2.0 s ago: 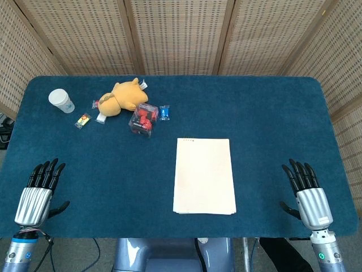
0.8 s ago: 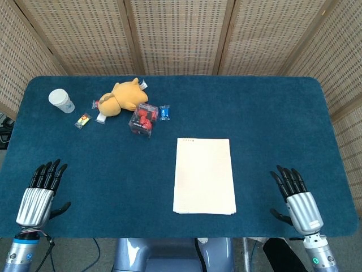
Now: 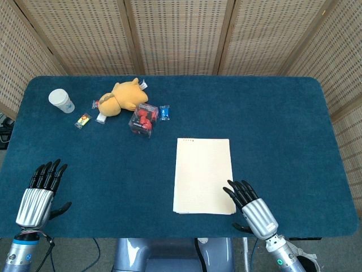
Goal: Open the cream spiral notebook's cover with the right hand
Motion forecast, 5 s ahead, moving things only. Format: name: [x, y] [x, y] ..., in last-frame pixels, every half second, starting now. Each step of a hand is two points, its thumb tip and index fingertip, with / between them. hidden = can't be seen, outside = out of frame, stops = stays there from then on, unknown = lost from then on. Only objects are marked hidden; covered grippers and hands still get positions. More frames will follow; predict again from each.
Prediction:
cream spiral notebook: [204, 176] [204, 176] [204, 176] [204, 176] [204, 176] [204, 176] [204, 172] [203, 165] [203, 164] [203, 163] [202, 160]
right robot hand: [232, 224]/[223, 188] [222, 221]/[213, 185] [218, 219]/[210, 183] [215, 217]/[207, 183] [212, 218]/[203, 183] [209, 216]/[202, 182] [209, 210]/[202, 178] [210, 201]/[203, 173] [211, 198]/[203, 168] [211, 196]/[203, 164] [212, 192]/[204, 168]

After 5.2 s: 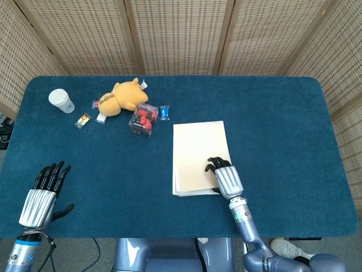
cream spiral notebook: [201, 158] [201, 156] [200, 155] [200, 156] [201, 164] [202, 173] [206, 179] [211, 185] [218, 189] [225, 191] [228, 193]
left robot hand: [74, 205]/[71, 166] [74, 205]/[71, 167] [74, 205]/[71, 167] [75, 205]/[72, 167] [75, 205]/[72, 168] [76, 206]/[73, 168] [77, 207]/[74, 169] [78, 207]/[75, 169] [78, 207]/[76, 169] stops
right robot hand: [213, 189]/[205, 171] [213, 183]/[209, 172] [213, 178]/[212, 170] [213, 182]/[211, 174] [214, 195]/[211, 186] [219, 206]/[215, 196] [227, 212]/[223, 202] [237, 216]/[233, 207] [250, 215]/[245, 206] [260, 215]/[255, 205] [263, 220]/[258, 210]

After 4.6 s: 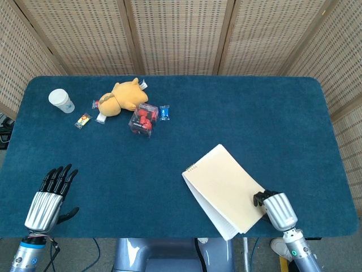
cream spiral notebook: [226, 192] [229, 193] [233, 197] [229, 195] [228, 192] [226, 187] [223, 184] [219, 181] [216, 182] [211, 180] [206, 174]
right robot hand: [261, 216]/[256, 206] [264, 221]/[258, 211] [267, 226]/[262, 216] [265, 217]/[259, 206] [253, 197]/[247, 185] [237, 177]/[232, 166] [221, 164]/[216, 153] [207, 154]/[202, 144] [192, 146]/[187, 136] [178, 138]/[171, 124] [170, 138]/[155, 111]

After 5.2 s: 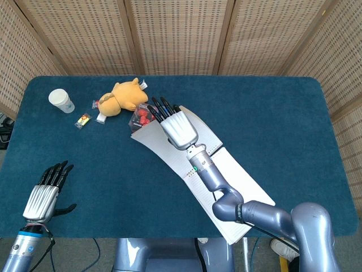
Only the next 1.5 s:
right robot hand: [168, 139]/[148, 106] [172, 137]/[152, 103] [182, 142]/[162, 108] [220, 163]/[208, 128]

